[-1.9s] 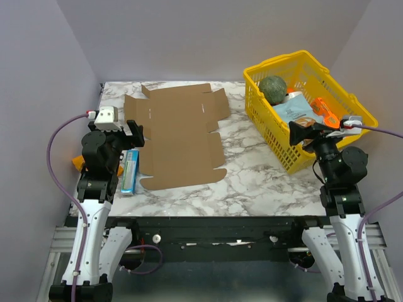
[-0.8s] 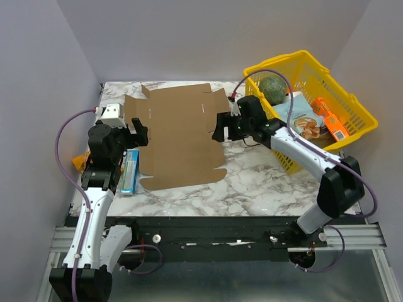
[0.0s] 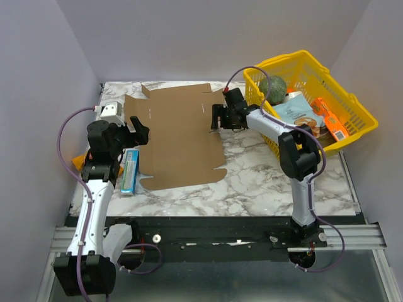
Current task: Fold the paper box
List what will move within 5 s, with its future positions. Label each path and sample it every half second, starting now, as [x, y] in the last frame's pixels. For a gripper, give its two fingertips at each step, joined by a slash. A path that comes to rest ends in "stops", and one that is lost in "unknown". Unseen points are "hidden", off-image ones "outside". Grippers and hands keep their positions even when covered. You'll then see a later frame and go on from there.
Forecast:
brown cardboard box: [177, 135] [177, 135] [175, 135] [187, 125] [198, 115] [210, 112] [211, 112] [209, 113] [208, 115] [209, 116] [218, 119]
robot's left gripper: [127, 129]/[147, 127] [128, 129]/[148, 128] [128, 129]/[148, 128] [126, 130]/[146, 127] [120, 122]/[138, 119] [122, 118]/[139, 116] [132, 114]/[145, 114] [134, 115]/[146, 115] [140, 113]/[147, 114] [146, 115]/[146, 115] [150, 116]/[150, 116]
robot's right gripper: [211, 128]/[226, 128] [207, 128]/[220, 128] [208, 126]/[210, 126] [212, 122]/[212, 122] [230, 115]/[230, 115] [246, 117]/[246, 117] [251, 123]/[251, 123] [255, 126]/[255, 126] [254, 128]/[254, 128] [254, 127]/[254, 127] [269, 121]/[292, 114]

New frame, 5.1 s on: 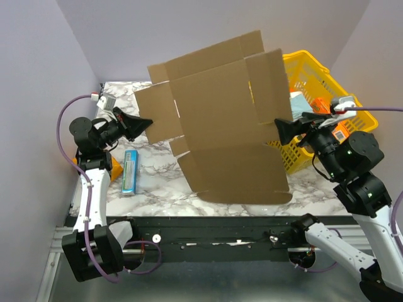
brown cardboard box: [220, 120] [222, 156] [222, 161] [220, 163] [221, 168] [219, 176] [208, 182] [205, 169] [203, 173] [201, 177] [200, 181]
robot's left gripper: [152, 119]/[152, 119] [160, 129]/[160, 129] [162, 133]/[162, 133] [162, 134]/[162, 134] [154, 123]/[165, 135] [144, 125]/[162, 129] [166, 141]/[181, 145] [196, 174]/[207, 176] [203, 172]/[209, 173] [209, 170]/[213, 171] [191, 156]/[202, 158]
robot's right gripper: [278, 117]/[303, 112] [268, 87]/[293, 67] [227, 111]/[238, 89] [228, 107]/[231, 100] [225, 118]/[225, 118] [230, 129]/[230, 129] [229, 130]/[229, 130] [223, 119]/[223, 119] [215, 129]/[215, 129] [209, 138]/[209, 138] [215, 137]/[215, 137]

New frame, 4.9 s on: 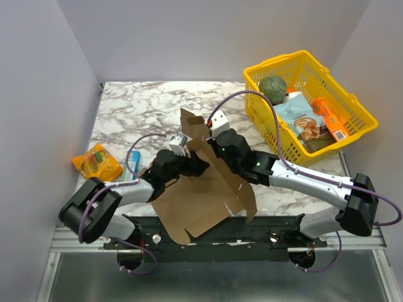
robot's left gripper: [197, 160]/[208, 162] [177, 146]/[189, 147] [187, 143]/[195, 145] [184, 141]/[195, 144] [186, 139]/[197, 141] [192, 149]/[202, 152] [200, 151]/[210, 155] [201, 153]/[211, 156] [200, 156]/[210, 158] [193, 149]/[206, 154] [186, 116]/[204, 121]

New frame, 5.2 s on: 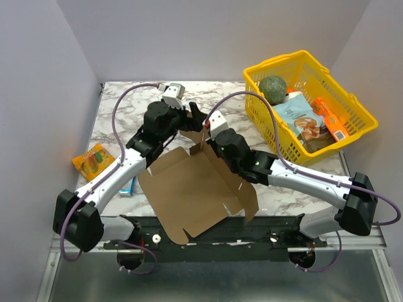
brown cardboard box: [199, 181] [199, 181] [200, 180] [199, 181] [201, 182] [201, 185] [200, 187] [201, 190] [208, 182] [211, 177] [211, 176]
robot's left gripper: [188, 110]/[206, 114] [191, 111]/[207, 113] [197, 116]/[209, 117] [200, 121]/[208, 122] [203, 128]/[206, 128] [200, 131]/[204, 132] [198, 133]/[202, 134] [194, 134]/[202, 137] [175, 123]/[190, 127] [157, 119]/[172, 117] [161, 102]/[172, 99]
robot's right gripper: [215, 137]/[215, 137] [215, 137]/[215, 137] [216, 137]/[216, 137] [215, 140]/[215, 140] [211, 148]/[219, 143] [210, 157]/[228, 143] [214, 163]/[230, 151] [213, 168]/[224, 158] [220, 162]/[231, 151] [218, 155]/[228, 143] [217, 155]/[227, 143]

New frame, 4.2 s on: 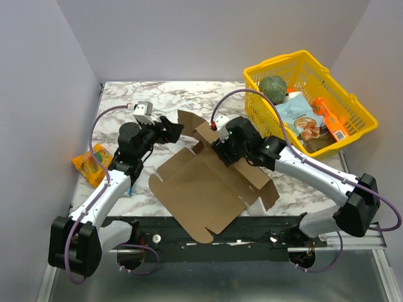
robot's left gripper: [167, 122]/[183, 124] [150, 111]/[164, 107] [166, 101]/[177, 100] [182, 119]/[191, 121] [180, 113]/[189, 116] [164, 106]/[179, 110] [169, 121]/[182, 127] [175, 122]/[183, 126] [182, 125]/[182, 125] stops

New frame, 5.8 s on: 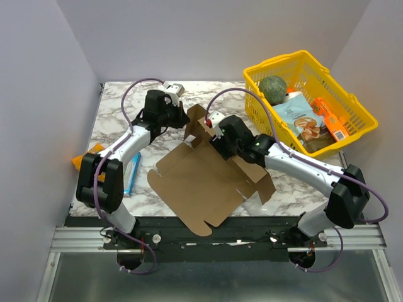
robot's left gripper: [190, 119]/[190, 119] [192, 138]/[192, 138] [194, 145]/[194, 145] [185, 140]/[198, 148] [170, 128]/[184, 135] [183, 133]/[195, 140] [190, 131]/[202, 139] [195, 130]/[206, 139] [197, 131]/[206, 138] [200, 134]/[201, 135] [197, 135]/[199, 135]
robot's right gripper: [220, 150]/[231, 139] [221, 151]/[232, 140] [220, 153]/[230, 142] [219, 153]/[229, 141] [218, 153]/[228, 142] [218, 153]/[228, 142] [219, 152]/[230, 141] [218, 153]/[229, 141] [217, 155]/[226, 143] stops

